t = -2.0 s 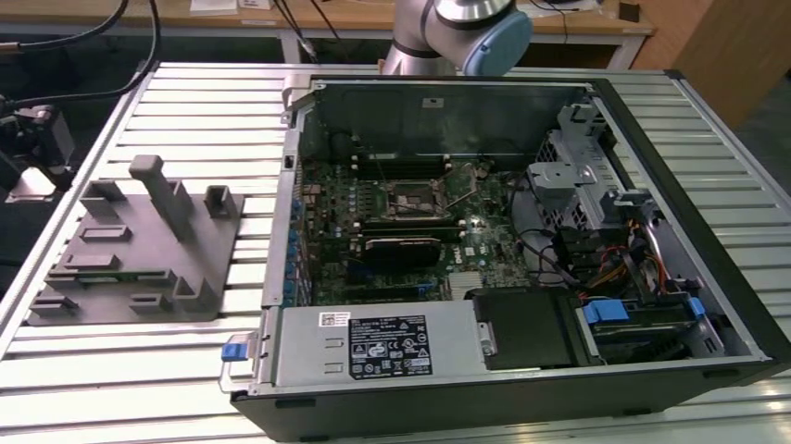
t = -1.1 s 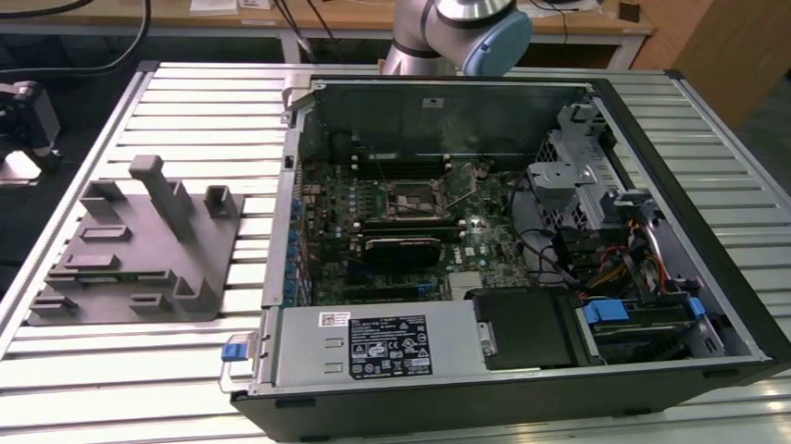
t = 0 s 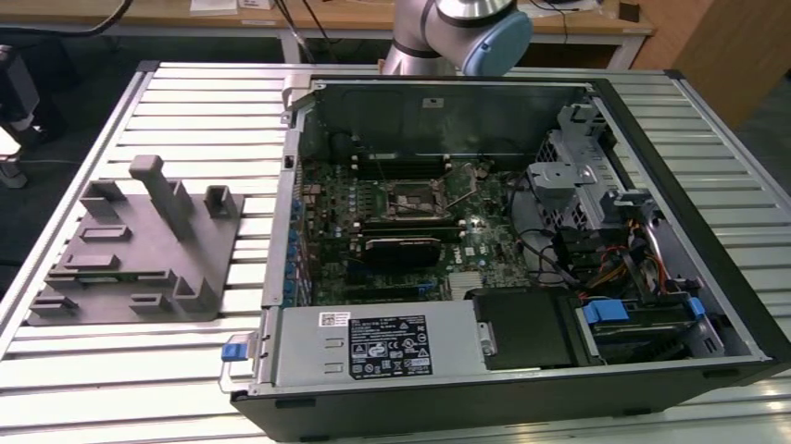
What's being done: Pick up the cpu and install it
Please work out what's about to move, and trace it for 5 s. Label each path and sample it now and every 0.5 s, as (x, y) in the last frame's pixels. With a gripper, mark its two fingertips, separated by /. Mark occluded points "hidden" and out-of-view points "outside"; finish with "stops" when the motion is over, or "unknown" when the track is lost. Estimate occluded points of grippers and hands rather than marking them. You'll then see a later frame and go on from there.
gripper: (33, 143)/outside (25, 133)/outside (17, 123)/outside (9, 113)/outside (2, 103)/outside outside outside outside outside outside outside

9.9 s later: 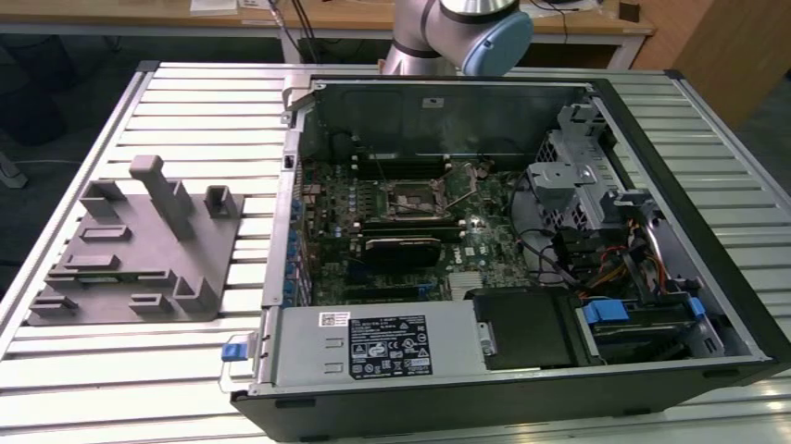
gripper: outside outside outside outside outside outside outside (1, 27)/outside (9, 27)/outside (17, 27)/outside (27, 27)/outside

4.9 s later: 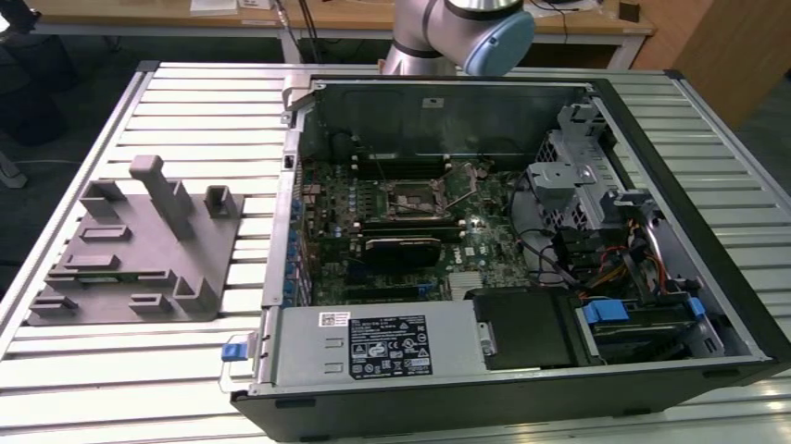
square silver CPU: (0, 25) (10, 27) (21, 29) (31, 32) (54, 36) (76, 40) (101, 44) (122, 47) (138, 49) (150, 51) (165, 51)
gripper: (25, 27)/outside (35, 27)/outside (47, 28)/outside (66, 33)/(10, 34) (92, 37)/(36, 37) (118, 41)/(63, 41) (140, 45)/(86, 45) (158, 48)/(105, 48) (171, 50)/(118, 50) (184, 51)/(132, 51) (198, 52)/(146, 52)

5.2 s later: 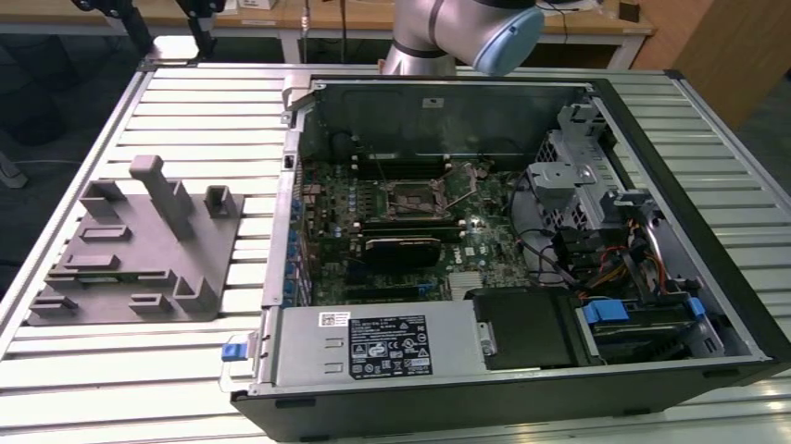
square silver CPU: (172, 52) (184, 53) (197, 55) (209, 59) (222, 63) (235, 68) (261, 76) (288, 84) (303, 88) (314, 92) (323, 94)
gripper: (203, 52)/(152, 52) (216, 53)/(165, 53) (223, 54)/(172, 54) (224, 55)/(174, 55) (241, 62)/(192, 62) (266, 70)/(218, 70) (291, 79)/(244, 78) (313, 85)/(267, 85) (328, 90)/(283, 90) (337, 94)/(292, 94) (347, 97)/(303, 97)

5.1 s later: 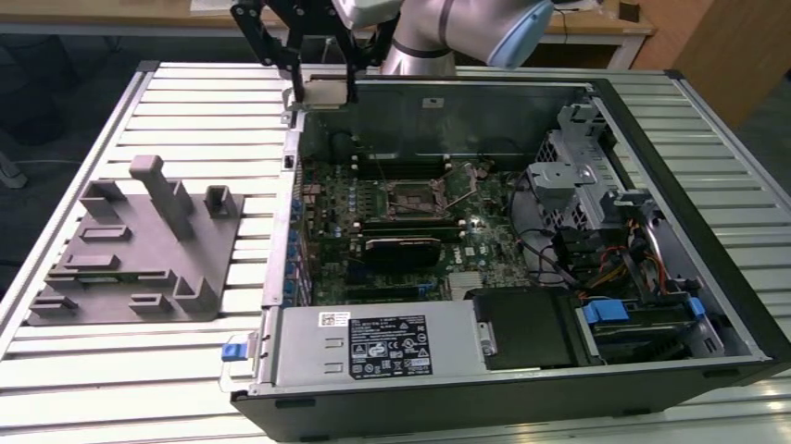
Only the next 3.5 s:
square silver CPU: (325, 95) (340, 101) (354, 108) (367, 115) (374, 120) (382, 125) (389, 131) (396, 136)
gripper: (349, 98)/(305, 98) (361, 103)/(318, 103) (374, 110)/(332, 110) (387, 116)/(346, 116) (398, 122)/(357, 122) (404, 127)/(365, 127) (408, 132)/(370, 132) (414, 137)/(376, 137)

